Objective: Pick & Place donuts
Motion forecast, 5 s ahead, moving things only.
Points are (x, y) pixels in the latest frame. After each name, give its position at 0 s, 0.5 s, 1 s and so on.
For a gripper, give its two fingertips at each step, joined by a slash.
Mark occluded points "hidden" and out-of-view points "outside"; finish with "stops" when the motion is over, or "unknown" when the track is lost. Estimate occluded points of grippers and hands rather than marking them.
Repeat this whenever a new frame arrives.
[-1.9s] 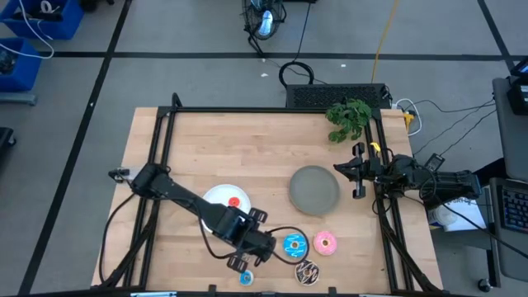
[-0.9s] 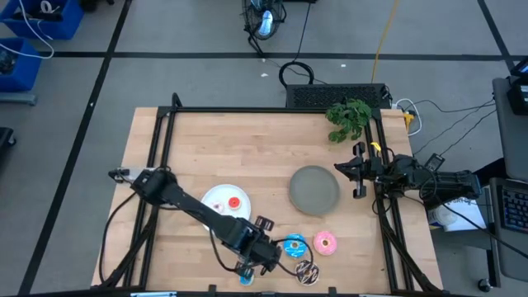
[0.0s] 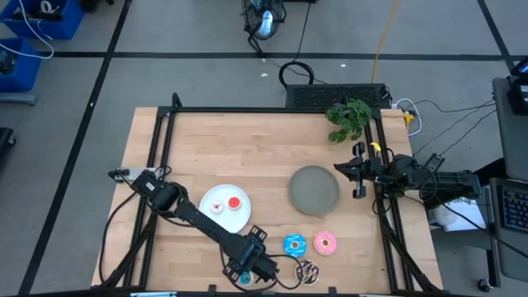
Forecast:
robot's left gripper: (252, 245)/(241, 261) (252, 249)/(241, 264) (251, 248)/(240, 263) (251, 251)/(242, 262) (248, 245)/(242, 254) (242, 226)/(239, 239) (217, 205)/(217, 214) (205, 198)/(206, 208) (208, 199)/(209, 208) (210, 197)/(211, 208) (223, 204)/(224, 215)

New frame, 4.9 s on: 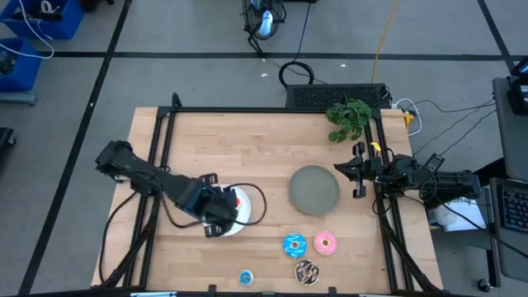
robot's left gripper: (221, 201)/(223, 212) (231, 211)/(229, 221) (231, 213)/(230, 223) (229, 213)/(229, 223) (234, 210)/(232, 225) (235, 218)/(232, 231) (235, 231)/(235, 232) (236, 230)/(236, 232) (233, 237)/(233, 238) (235, 245)/(235, 245) (244, 253)/(243, 253)

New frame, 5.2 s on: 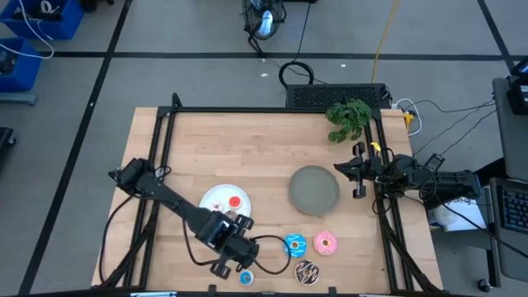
robot's left gripper: (243, 252)/(243, 252) (252, 251)/(252, 252) (258, 263)/(258, 263) (258, 273)/(257, 275) (257, 273)/(251, 285) (259, 270)/(248, 291) (257, 271)/(246, 291) (257, 268)/(247, 289) (255, 272)/(244, 293) (256, 269)/(245, 288) (253, 273)/(246, 287)

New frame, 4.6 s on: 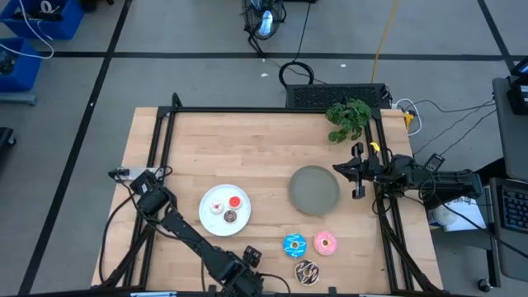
robot's left gripper: (256, 269)/(244, 289) (253, 274)/(246, 286) (255, 272)/(251, 282) (233, 243)/(231, 257) (210, 231)/(210, 242) (199, 220)/(201, 231) (204, 208)/(207, 217) (214, 214)/(216, 222) (215, 218)/(216, 227) stops

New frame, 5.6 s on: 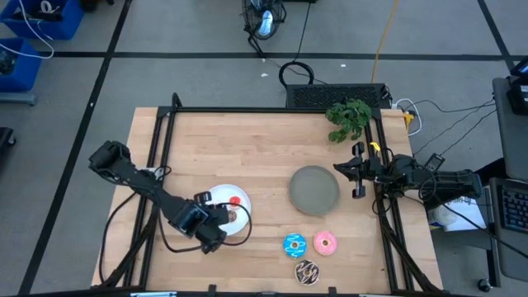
robot's left gripper: (216, 217)/(218, 226) (219, 219)/(219, 227) (218, 217)/(219, 225) (219, 214)/(222, 232) (222, 216)/(223, 236) (222, 218)/(223, 232) (215, 225)/(215, 225) (221, 204)/(221, 204) (226, 160)/(226, 160) (217, 150)/(217, 150) (212, 159)/(212, 159)

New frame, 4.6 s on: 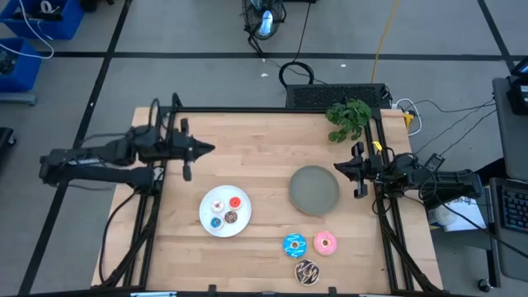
robot's left gripper: (216, 147)/(216, 147) (209, 160)/(209, 160) (209, 166)/(209, 166) (209, 159)/(209, 160) (208, 157)/(209, 159) (208, 157)/(209, 159) stops
robot's right gripper: (334, 166)/(334, 166) (334, 166)/(334, 166) (334, 165)/(334, 165) (333, 155)/(333, 155) (321, 156)/(321, 156) (307, 199)/(307, 199) (304, 226)/(304, 226) (286, 225)/(286, 225) (285, 227)/(285, 219) (286, 244)/(284, 227) (289, 246)/(287, 231)

